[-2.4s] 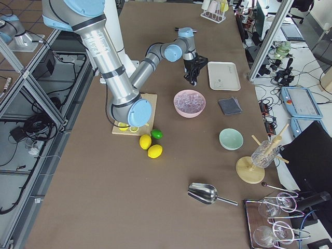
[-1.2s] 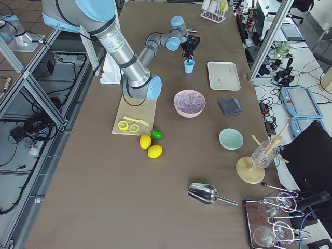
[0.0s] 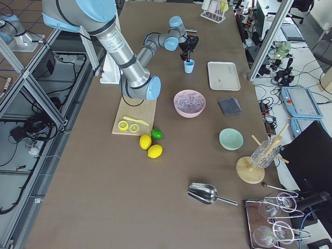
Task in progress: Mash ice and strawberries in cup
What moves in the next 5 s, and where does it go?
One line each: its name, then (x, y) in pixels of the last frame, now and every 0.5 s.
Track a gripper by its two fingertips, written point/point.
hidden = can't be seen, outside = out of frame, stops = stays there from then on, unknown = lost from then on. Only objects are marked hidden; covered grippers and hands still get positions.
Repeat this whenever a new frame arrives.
robot's left gripper: outside outside outside outside/(205, 1) (206, 11)/(205, 16) (201, 18)/(201, 22) (197, 24)/(196, 28) (195, 31)/(192, 36) (196, 34)/(194, 39) (193, 38)/(192, 44) (192, 41)/(191, 44)
robot's right gripper: (192, 53)/(188, 61) (195, 57)/(192, 67) (210, 73)/(210, 85) (238, 107)/(244, 123) (213, 156)/(219, 176) (179, 157)/(182, 176) (175, 156)/(176, 175) (176, 159)/(176, 178) stops

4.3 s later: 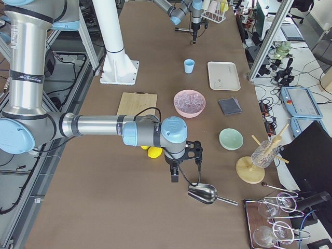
small strawberry: (191, 43) (193, 42) (195, 42) (196, 43) (196, 49) (195, 53) (194, 55) (194, 56) hidden hidden hidden
robot's left gripper: (194, 38)/(193, 43) (192, 39)/(191, 44) (192, 42)/(191, 44) (199, 38)/(199, 41) (198, 45)/(198, 47) (191, 56)/(192, 58) (191, 57)/(192, 59) (191, 53)/(192, 58) (195, 34)/(196, 40) (198, 22)/(197, 27) (195, 24)/(195, 30)

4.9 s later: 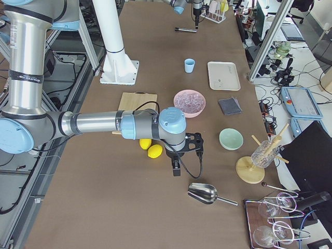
steel muddler with black tip: (186, 30) (186, 30) (186, 30) (186, 30) (186, 30) (186, 30) (186, 30) (186, 30) (186, 30) (189, 29) (206, 20)
robot's left gripper: (196, 23)/(196, 29) (192, 29)/(191, 34) (192, 29)/(191, 34) (194, 27)/(193, 31) (192, 27)/(191, 31) (192, 28)/(191, 32) (191, 30)/(191, 32) (191, 30)/(190, 32) (191, 30)/(191, 32) (194, 29)/(193, 31) (211, 15)/(210, 17)

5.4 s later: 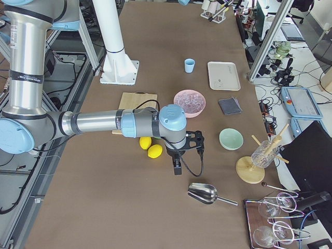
steel muddler with black tip: (220, 11) (213, 24) (207, 37) (202, 46) (202, 45) (202, 45) (200, 46) (197, 49) (199, 47) (204, 30) (209, 11)
robot's left gripper: (227, 5)/(227, 7) (227, 17)/(228, 19) (216, 30)/(216, 32) (205, 39)/(205, 42) (202, 44)/(202, 46) (202, 44)/(202, 46) (205, 37)/(205, 39) (200, 43)/(200, 45) (202, 40)/(202, 42) (216, 27)/(216, 28) (216, 8)/(216, 9)

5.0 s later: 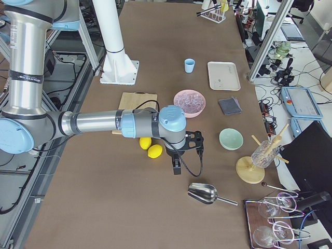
steel muddler with black tip: (209, 10) (200, 13) (191, 16) (182, 20) stops
robot's left gripper: (215, 8)/(215, 9) (202, 10)/(202, 11) (190, 14)/(190, 16) (185, 16)/(185, 18) (193, 11)/(193, 15) outside outside outside outside stops

